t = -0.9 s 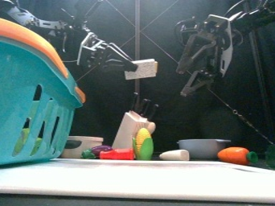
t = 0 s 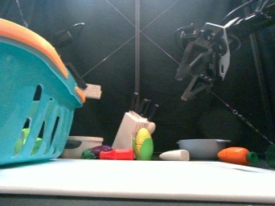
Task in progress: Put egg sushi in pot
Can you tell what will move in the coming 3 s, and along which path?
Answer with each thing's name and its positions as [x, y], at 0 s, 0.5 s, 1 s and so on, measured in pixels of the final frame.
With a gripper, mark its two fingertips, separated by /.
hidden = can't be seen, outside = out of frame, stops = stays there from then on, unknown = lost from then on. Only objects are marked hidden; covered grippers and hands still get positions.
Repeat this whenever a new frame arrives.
egg sushi: [89, 91] [84, 113] [80, 130] hidden hidden hidden hidden
robot's left gripper: [79, 87]/[80, 83] [74, 107]/[75, 104] [74, 112]/[76, 108] [75, 107]/[80, 102] [73, 91]/[79, 86] [81, 83]/[85, 75] [87, 72]/[92, 63]
robot's right gripper: [182, 74]/[187, 92] [181, 81]/[187, 98] [181, 81]/[187, 98] [181, 83]/[187, 100] stops

